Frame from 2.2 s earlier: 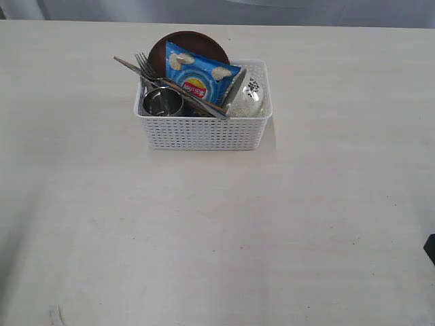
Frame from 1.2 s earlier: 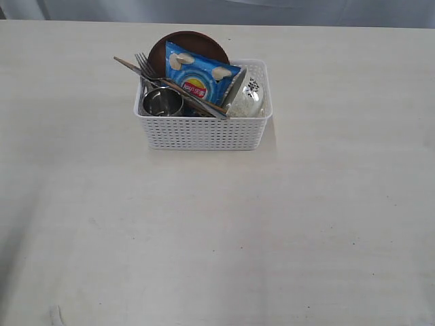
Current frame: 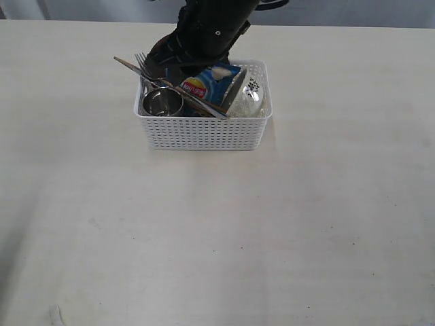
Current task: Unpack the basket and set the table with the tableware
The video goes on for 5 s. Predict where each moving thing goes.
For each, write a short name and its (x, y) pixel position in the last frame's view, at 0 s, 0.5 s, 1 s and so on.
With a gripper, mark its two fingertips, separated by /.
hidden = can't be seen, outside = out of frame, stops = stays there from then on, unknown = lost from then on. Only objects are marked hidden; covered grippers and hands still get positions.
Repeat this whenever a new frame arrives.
metal fork: (182, 90) (182, 90) (182, 90) (189, 66) (197, 42) (194, 84) (155, 159) (132, 205) (133, 207) (134, 209) (135, 210)
robot's right gripper: (170, 83)/(189, 74) (180, 101)/(197, 91) (185, 107)/(201, 97) (190, 102)/(193, 100) (197, 60)/(202, 57) (184, 143)/(191, 141) (129, 210)/(135, 209) (132, 217)/(138, 217) (124, 218)/(150, 218) (131, 144)/(160, 135) (179, 89)/(205, 86)

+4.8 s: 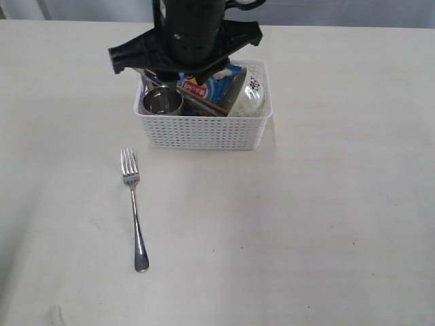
metal table knife: (177, 92) (177, 92) (177, 92) (177, 92) (177, 92) (178, 88) (175, 78) (171, 65) (159, 39) (138, 37) (106, 80)
robot's right gripper: (172, 87)/(199, 81) (165, 99)/(189, 97) (138, 65)/(161, 60) (140, 82)/(158, 70) (143, 81)/(158, 71) (155, 73)/(156, 72) (152, 49)/(152, 49) (147, 21)/(147, 21) outside outside outside

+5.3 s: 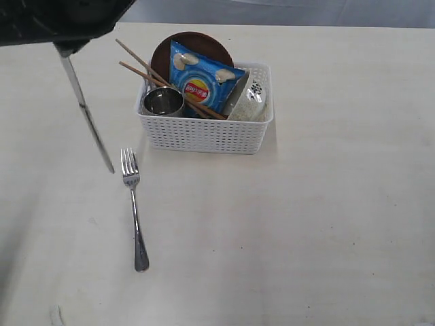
metal table knife: (85, 111) (81, 154) (87, 179) (93, 204) (93, 204) (96, 210) (94, 223) (79, 226) stops
robot's right gripper: (62, 47)/(63, 46) (64, 144)/(65, 144) (65, 153)/(66, 153) (82, 144)/(82, 144) (70, 224)/(95, 206) (89, 215)/(95, 211) (95, 226)/(103, 225) (74, 234)/(74, 234) (104, 186)/(114, 185) (112, 204)/(144, 197) (126, 205)/(131, 204)

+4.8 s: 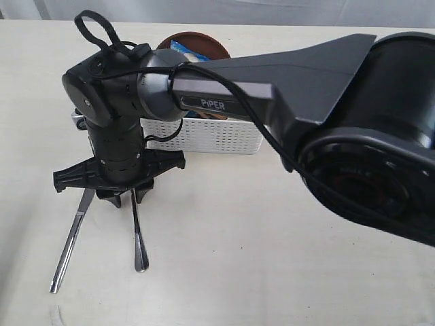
metal fork: (135, 210) (122, 217) (100, 224) (96, 229) (95, 236) (92, 238) (91, 237) (93, 232) stops
robot's right gripper: (116, 204)/(138, 199) (121, 210)/(125, 209) (89, 223)/(93, 223) (99, 219)/(103, 219) (99, 229)/(102, 229) (90, 229)/(94, 230) (90, 228)/(94, 228) (92, 221)/(96, 222) (83, 203)/(109, 205) (148, 93)/(174, 96) (220, 79)/(242, 81)

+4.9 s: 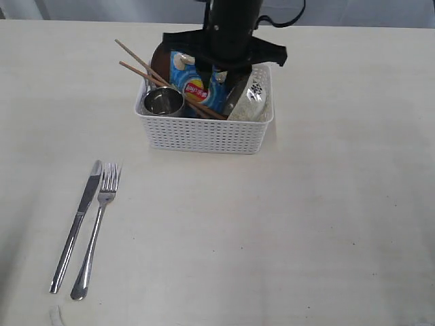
white plastic basket: (205, 111) (205, 111) (205, 111) (205, 111) (228, 111) (269, 115) (307, 135) stops
steel cup: (164, 106) (164, 106) (164, 106) (164, 106) (187, 105) (227, 109) (262, 130) (262, 130) (262, 130) (262, 130) (265, 132)
pair of wooden chopsticks: (171, 88) (171, 88) (171, 88) (171, 88) (194, 88) (233, 93) (268, 111) stops
robot's right gripper: (203, 87)/(225, 90) (276, 47)/(297, 50) (269, 72)/(290, 74) (260, 82)/(280, 84) (269, 95)/(271, 95) (329, 102)/(330, 102) (360, 116)/(384, 116) (364, 40)/(391, 40) (281, 101)/(309, 100) (273, 126)/(299, 125) (267, 143)/(291, 142)

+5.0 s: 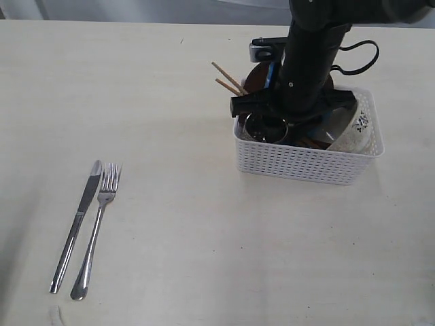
steel cup: (265, 132) (261, 127) (256, 96) (183, 50) (132, 95) (131, 111) (127, 112) (130, 110) stops
robot's right gripper: (267, 143)/(291, 142) (276, 134)/(280, 134) (277, 91)/(280, 90) (203, 45)/(206, 44) (148, 90)/(151, 89) (146, 106)/(149, 105) (133, 107)/(157, 103) (120, 39)/(148, 35) (267, 106)/(288, 95) (254, 126)/(271, 115) (253, 130)/(269, 118)

